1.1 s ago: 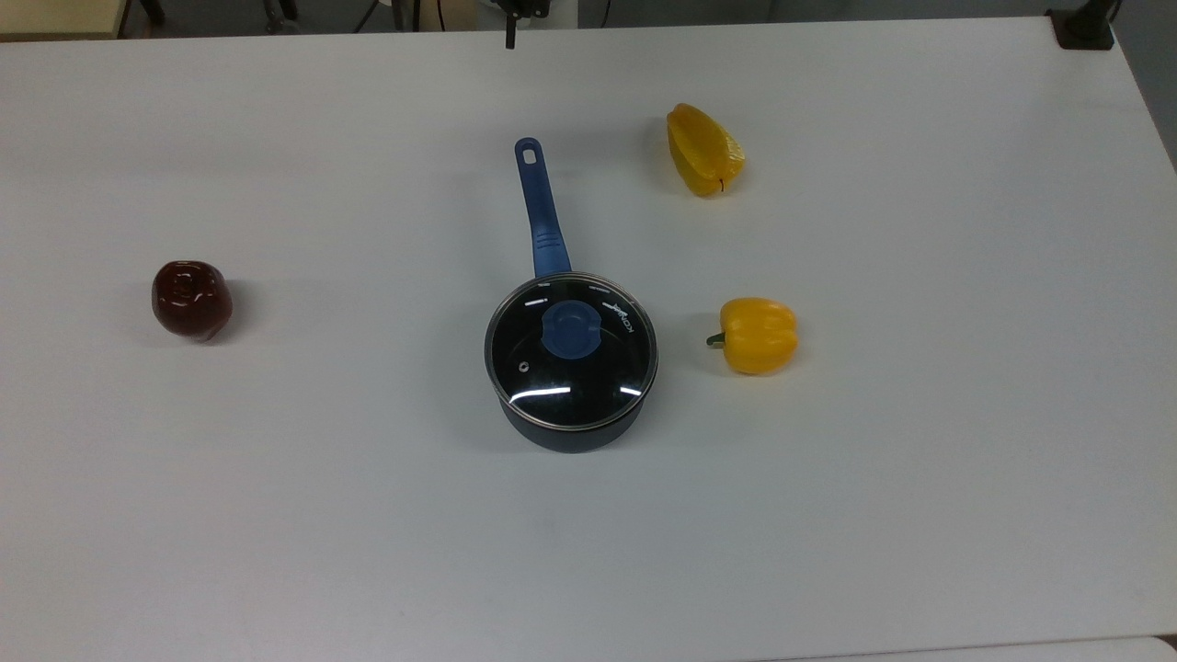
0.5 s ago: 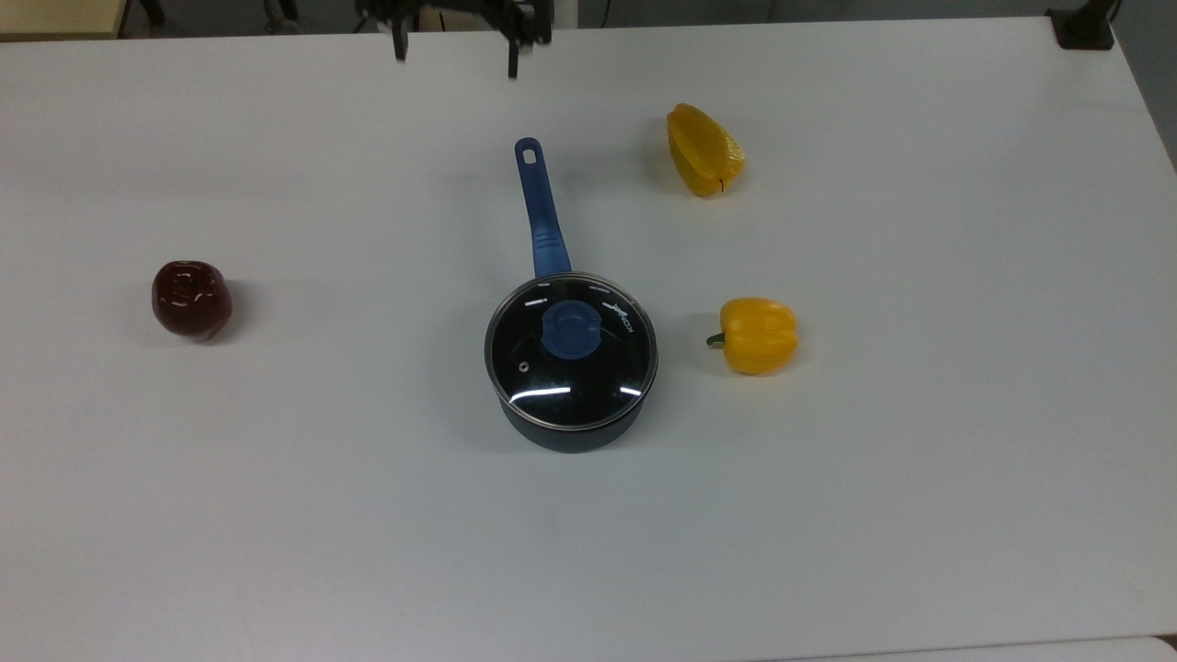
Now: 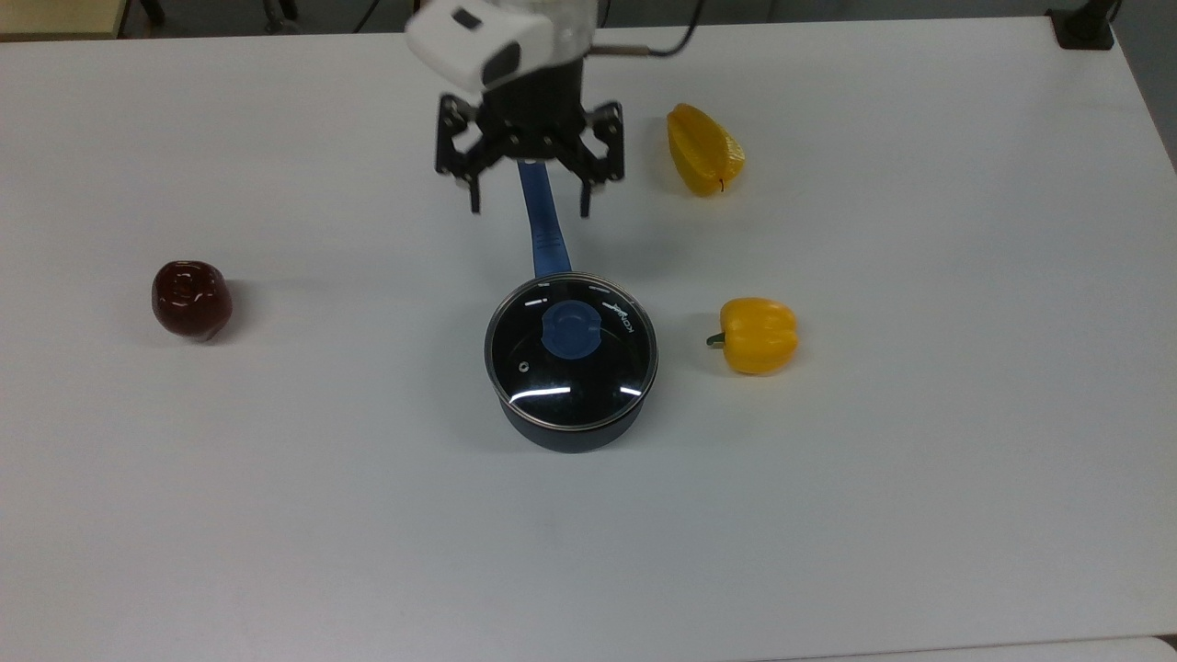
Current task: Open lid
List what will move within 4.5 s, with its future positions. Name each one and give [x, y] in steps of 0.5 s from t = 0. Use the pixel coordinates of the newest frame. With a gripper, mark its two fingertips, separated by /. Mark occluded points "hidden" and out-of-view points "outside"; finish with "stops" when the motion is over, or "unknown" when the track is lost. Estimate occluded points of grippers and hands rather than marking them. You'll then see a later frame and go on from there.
glass lid with blue knob: [570, 349] [570, 349] [568, 351] [564, 342] [525, 291] [447, 262] [415, 278] [414, 302] stops
black two-finger robot gripper: [476, 211]/[585, 215] [510, 317]/[614, 314] [526, 334]/[608, 331] [532, 326]/[598, 324] [491, 272]/[559, 275] [411, 239]/[476, 250] [379, 255]/[440, 269] [375, 276]/[442, 289] [373, 250]/[465, 266] [414, 191]/[513, 204]

